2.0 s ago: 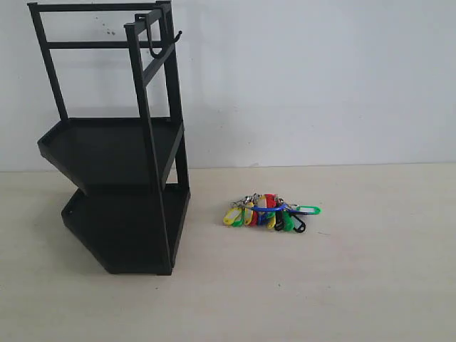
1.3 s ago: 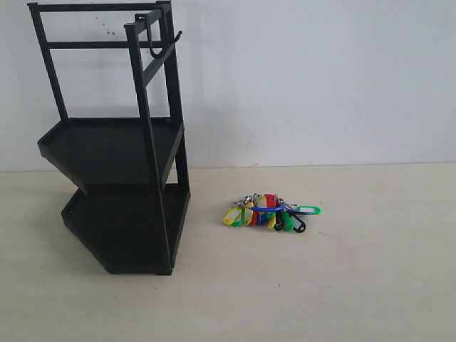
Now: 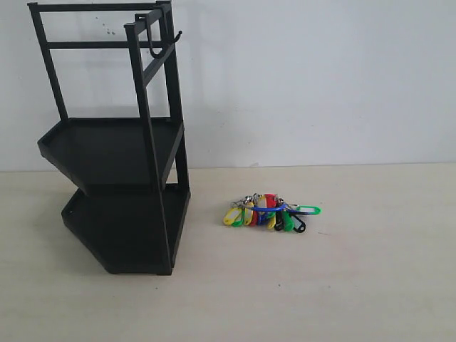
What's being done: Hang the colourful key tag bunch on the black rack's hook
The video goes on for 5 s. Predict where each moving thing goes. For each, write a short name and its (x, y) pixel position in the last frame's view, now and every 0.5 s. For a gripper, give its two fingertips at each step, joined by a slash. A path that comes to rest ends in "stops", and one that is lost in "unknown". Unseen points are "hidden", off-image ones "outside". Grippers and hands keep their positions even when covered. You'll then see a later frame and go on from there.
robot's right gripper: outside outside outside outside outside outside (355, 147)/(355, 147) (285, 207)/(287, 181) (255, 209)/(256, 185) (263, 226)/(260, 202) (257, 226)/(255, 203)

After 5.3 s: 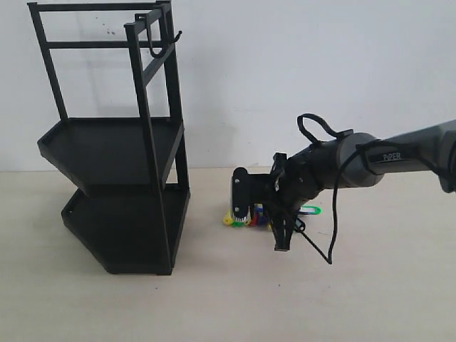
colourful key tag bunch: (270, 212) (273, 212) (274, 211) (278, 207) (304, 202) (324, 149) (324, 130) (308, 163) (287, 154) (262, 139) (234, 128)
robot's right gripper: (269, 217)/(268, 208) (270, 215)/(270, 212) (271, 216)/(271, 213) (268, 183)/(270, 181) (328, 170)/(330, 171) (342, 111)/(343, 112) (381, 78)/(383, 79) (334, 102)/(337, 102) (285, 91)/(289, 91) (282, 76)/(286, 76) (249, 76)/(253, 76)

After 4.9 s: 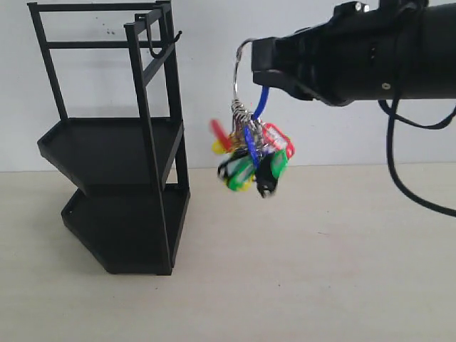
colourful key tag bunch: (252, 130) (182, 124) (158, 110) (160, 120) (169, 126) stops
robot's right gripper: (256, 70)/(259, 70) (191, 72)/(195, 71) (157, 58)/(161, 58) (153, 76)/(157, 76) (150, 61)/(192, 59) outside (423, 126)/(424, 126) (438, 123)/(438, 123) (439, 123)/(439, 123) outside outside

